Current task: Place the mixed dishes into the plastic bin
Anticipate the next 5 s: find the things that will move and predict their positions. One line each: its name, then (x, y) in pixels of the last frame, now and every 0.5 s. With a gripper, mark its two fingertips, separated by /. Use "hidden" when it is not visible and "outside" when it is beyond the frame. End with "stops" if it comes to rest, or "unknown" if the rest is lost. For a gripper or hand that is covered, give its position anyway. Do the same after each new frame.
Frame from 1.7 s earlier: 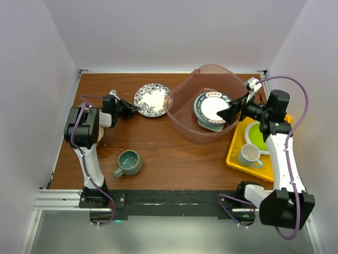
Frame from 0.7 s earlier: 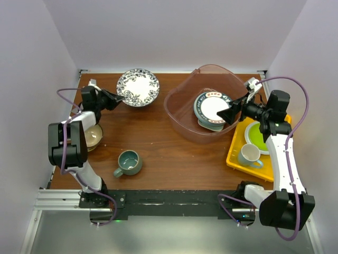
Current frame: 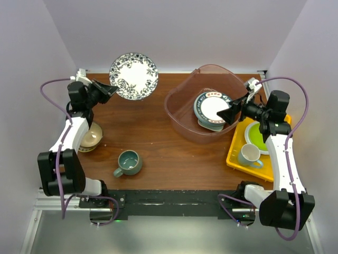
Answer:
blue floral plate: (134, 76) (136, 84) (155, 98) (170, 111) (176, 112) (180, 107) (204, 92) (208, 96) (211, 101) stops
robot's left gripper: (117, 88)/(117, 87) (118, 95)/(118, 95) (135, 105)/(135, 105) (150, 115)/(150, 115) (154, 116)/(155, 116) (151, 110)/(160, 109) (118, 100)/(137, 103) (110, 116)/(130, 119) stops
robot's right gripper: (217, 112)/(229, 103) (217, 113)/(228, 103) (217, 112)/(227, 102) (198, 117)/(205, 108) (192, 108)/(193, 108) (197, 103)/(197, 103) (222, 93)/(222, 93) (225, 99)/(226, 99) (226, 101)/(227, 101) stops

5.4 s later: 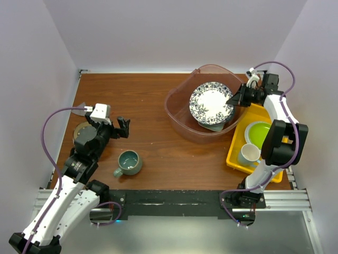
blue floral plate: (212, 103) (212, 103) (212, 102) (215, 101) (218, 100) (218, 100) (218, 101) (219, 101) (219, 103) (217, 106) (216, 106)
robot's right gripper: (227, 102)/(228, 102) (227, 102)/(228, 102) (228, 101)/(228, 101) (228, 100)/(228, 100) (234, 99)/(234, 100) (233, 98)/(234, 98) (230, 97)/(235, 98) (228, 96)/(237, 97) (233, 94)/(245, 94) (234, 98)/(246, 97) (225, 106)/(236, 101)

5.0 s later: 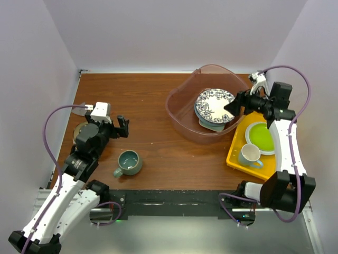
beige bowl: (87, 134) (87, 134) (87, 134) (87, 134) (87, 134) (85, 132) (85, 129) (89, 121) hidden (117, 118) (135, 121)
robot's left gripper: (108, 117)/(128, 120) (102, 123)/(122, 121) (97, 128)/(112, 127) (99, 130)/(104, 130) (101, 131)/(102, 131) (99, 129)/(100, 129) (99, 126)/(101, 126) (105, 118)/(107, 118) (116, 114)/(117, 114) (134, 118)/(135, 119) (156, 124)/(157, 124)

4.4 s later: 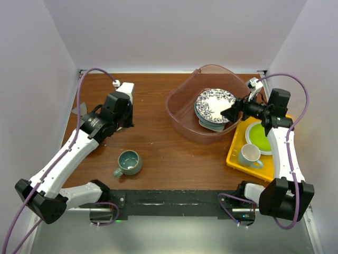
beige bowl: (114, 117) (132, 121) (150, 124) (159, 130) (165, 136) (165, 141) (165, 141) (168, 140) (181, 127) (202, 106) (215, 95)
robot's left gripper: (130, 117)/(131, 118) (152, 123)/(153, 123) (164, 130)/(165, 131) (167, 138)/(168, 139) (169, 147)/(170, 149) (165, 156)/(165, 157) (166, 156)/(166, 157) (167, 148)/(167, 157) (156, 123)/(167, 145) (142, 117)/(157, 135) (134, 117)/(150, 131)
robot's right gripper: (221, 112)/(231, 106) (221, 112)/(232, 106) (221, 112)/(231, 106) (220, 113)/(230, 106) (198, 118)/(206, 107) (176, 130)/(181, 116) (168, 136)/(172, 123) (170, 129)/(170, 128) (185, 117)/(185, 117) (209, 97)/(209, 97) (225, 90)/(225, 90)

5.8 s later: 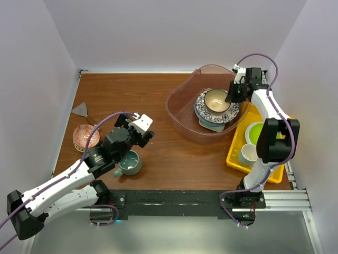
robot's left gripper: (130, 116)/(147, 129) (129, 116)/(146, 128) (127, 115)/(145, 127) (124, 115)/(142, 125) (123, 118)/(141, 126) (122, 120)/(141, 125) (120, 123)/(140, 126) (116, 122)/(136, 124) (111, 122)/(132, 123) (104, 121)/(126, 121) (98, 122)/(120, 120)
robot's right gripper: (227, 100)/(227, 100) (224, 99)/(230, 98) (224, 89)/(239, 86) (220, 103)/(235, 95) (217, 111)/(230, 102) stops

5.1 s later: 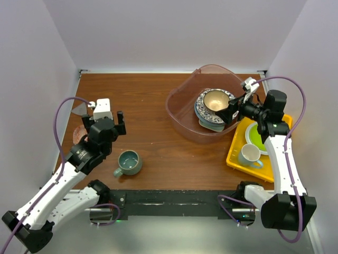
robot's left gripper: (97, 122)/(119, 120) (91, 123)/(112, 119) (90, 125)/(111, 120) (87, 127)/(108, 121) (85, 127)/(106, 121) (83, 127)/(104, 120) (82, 127)/(103, 120) (81, 128)/(100, 121) (85, 131)/(99, 126) (90, 131)/(93, 130) (90, 130)/(91, 129)

